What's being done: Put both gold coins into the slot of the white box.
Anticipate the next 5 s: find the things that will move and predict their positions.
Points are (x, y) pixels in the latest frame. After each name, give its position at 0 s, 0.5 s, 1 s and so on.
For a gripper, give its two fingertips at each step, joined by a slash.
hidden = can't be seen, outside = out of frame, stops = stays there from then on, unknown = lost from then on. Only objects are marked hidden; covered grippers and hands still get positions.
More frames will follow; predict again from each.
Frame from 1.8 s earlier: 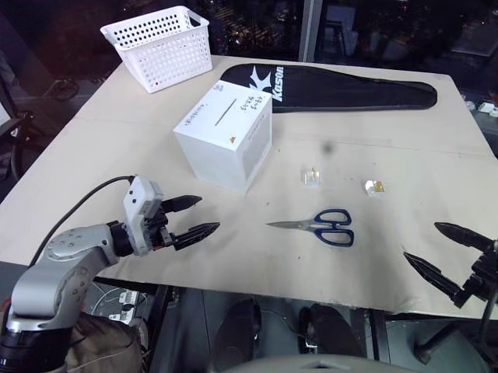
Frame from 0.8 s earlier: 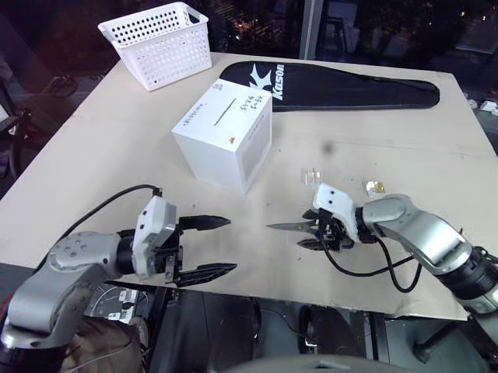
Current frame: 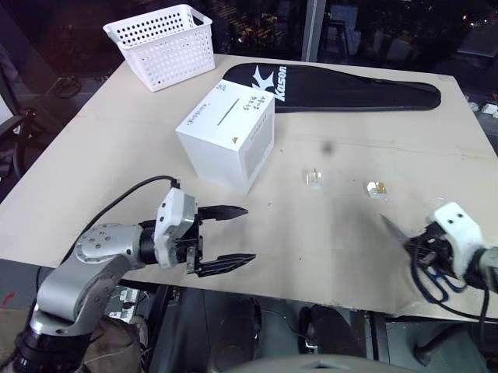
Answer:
blue-handled scissors: (427, 264) (445, 255) stops
gold coin: (378, 186) (378, 186) hidden (378, 186) (378, 186) (378, 186) (378, 186) (358, 185) (326, 184) (293, 182) (290, 183)
left gripper: (248, 211)/(256, 256) (258, 203)/(265, 247) (268, 183)/(282, 221) (267, 187)/(281, 225) (267, 189)/(280, 228) (265, 191)/(278, 230) (264, 190)/(278, 229) (269, 185)/(281, 218) (277, 180)/(284, 201) (285, 174)/(287, 184) (286, 178)/(288, 184)
right gripper: (406, 240)/(403, 245) (437, 202)/(406, 221) (381, 180)/(373, 181) (381, 184)/(374, 186) (382, 185)/(376, 187) (381, 186)/(376, 188) (379, 186)/(376, 188) (359, 184)/(356, 187) (327, 181)/(324, 186) (296, 179)/(292, 185) (293, 181)/(288, 187)

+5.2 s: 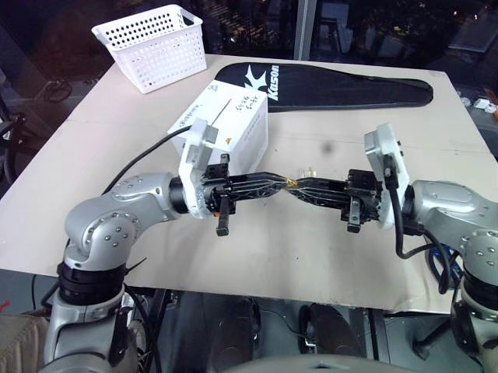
gold coin: (290, 184) (282, 180) (248, 142) (215, 97) (218, 105) hidden hidden hidden hidden hidden hidden
left gripper: (287, 180)/(288, 183) (279, 176)/(280, 179) (243, 136)/(245, 140) (213, 93)/(214, 96) (221, 100)/(223, 103) (229, 103)/(231, 107) (239, 149)/(254, 171) (241, 178)/(254, 205) (240, 182)/(254, 210) (243, 176)/(256, 202) (262, 159)/(272, 173)
right gripper: (293, 182)/(287, 188) (295, 180)/(287, 191) (318, 153)/(303, 186) (338, 119)/(318, 159) (336, 119)/(315, 159) (335, 120)/(313, 159) (315, 162)/(296, 175) (312, 168)/(303, 177) (311, 170)/(303, 176) (312, 169)/(310, 171) (314, 164)/(310, 168)

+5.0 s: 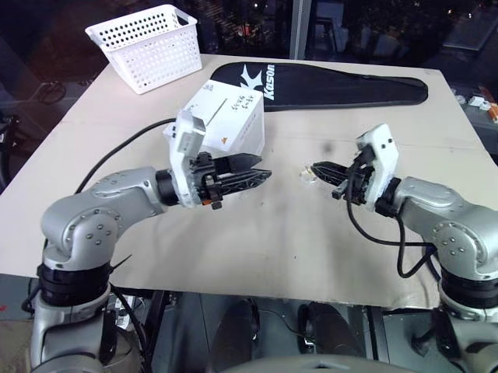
gold coin: (309, 171) (309, 171) hidden hidden hidden (309, 165) (300, 148) (294, 153) (289, 156) (284, 160) (280, 169)
left gripper: (262, 159)/(272, 173) (258, 175)/(268, 190) (254, 178)/(263, 194) (251, 180)/(259, 196) (250, 181)/(259, 197) (250, 169)/(259, 185) (273, 138)/(275, 141) (278, 145)/(281, 150) (279, 147)/(282, 155) (280, 151)/(282, 158) (280, 160)/(281, 164)
right gripper: (314, 164)/(310, 168) (313, 166)/(308, 169) (312, 167)/(308, 171) (310, 169)/(307, 173) (309, 170)/(307, 173) (313, 164)/(310, 167) (305, 145)/(301, 151) (300, 150)/(295, 155) (294, 152)/(288, 158) (288, 156)/(282, 162) (284, 159)/(277, 169)

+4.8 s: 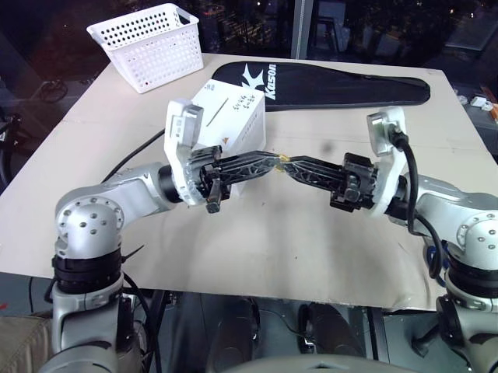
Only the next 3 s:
gold coin: (282, 163) (277, 179) (241, 100) (211, 101) (219, 106) hidden hidden
left gripper: (279, 155)/(280, 159) (281, 167)/(282, 171) (239, 92)/(240, 95) (210, 93)/(212, 96) (218, 99)/(220, 102) (230, 96)/(245, 101) (258, 119)/(282, 139)
right gripper: (286, 159)/(280, 164) (281, 159)/(272, 176) (325, 140)/(304, 179) (352, 121)/(327, 167) (352, 124)/(324, 169) (356, 129)/(327, 172) (365, 142)/(335, 178)

